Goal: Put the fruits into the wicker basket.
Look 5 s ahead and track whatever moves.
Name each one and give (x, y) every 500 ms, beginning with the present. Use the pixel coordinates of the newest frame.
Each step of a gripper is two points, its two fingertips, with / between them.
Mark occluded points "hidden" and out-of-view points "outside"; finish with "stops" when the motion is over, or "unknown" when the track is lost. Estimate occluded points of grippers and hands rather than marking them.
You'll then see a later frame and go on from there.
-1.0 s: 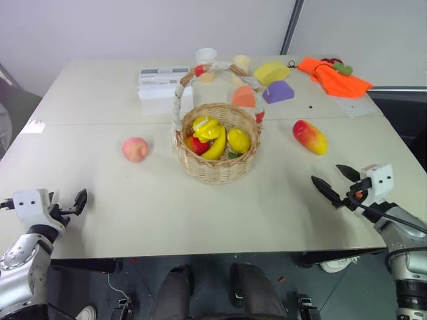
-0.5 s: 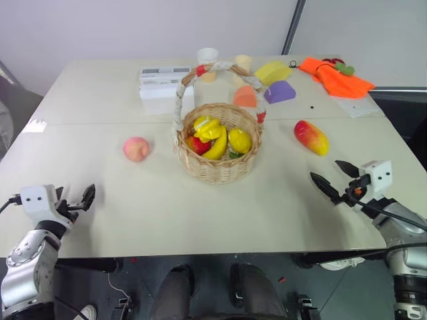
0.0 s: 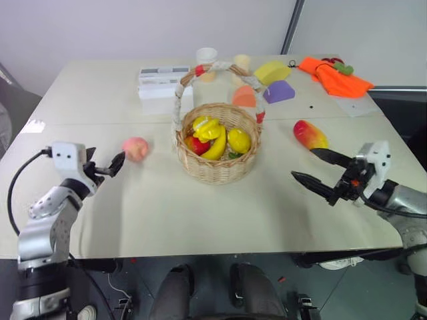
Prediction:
pink peach: (135, 149) (135, 149) (128, 149) (208, 129) (234, 155) (234, 155) (231, 153) hidden (231, 153) (245, 146) (306, 117)
red and yellow mango: (310, 137) (310, 137) (310, 137) (317, 138) (310, 137) (310, 137) (286, 149) (220, 133) (209, 145) (227, 136) (295, 100)
wicker basket: (218, 133) (218, 133) (218, 133) (224, 133) (218, 133) (218, 133) (212, 133) (217, 132) (212, 132) (232, 123) (308, 88)
left gripper: (95, 147)/(125, 151) (118, 142)/(143, 147) (116, 141)/(137, 147) (194, 114)/(215, 131) (210, 133)/(229, 157) (204, 146)/(223, 171) (169, 144)/(186, 169) (163, 147)/(181, 172) (170, 146)/(189, 172) (174, 145)/(192, 169) (174, 147)/(191, 170)
right gripper: (291, 172)/(310, 150) (249, 188)/(261, 152) (241, 190)/(252, 152) (269, 162)/(286, 134) (300, 143)/(325, 129) (301, 139)/(321, 130) (282, 159)/(296, 140) (212, 141)/(232, 115) (255, 145)/(276, 123) (267, 113)/(274, 107) (346, 100)/(353, 94)

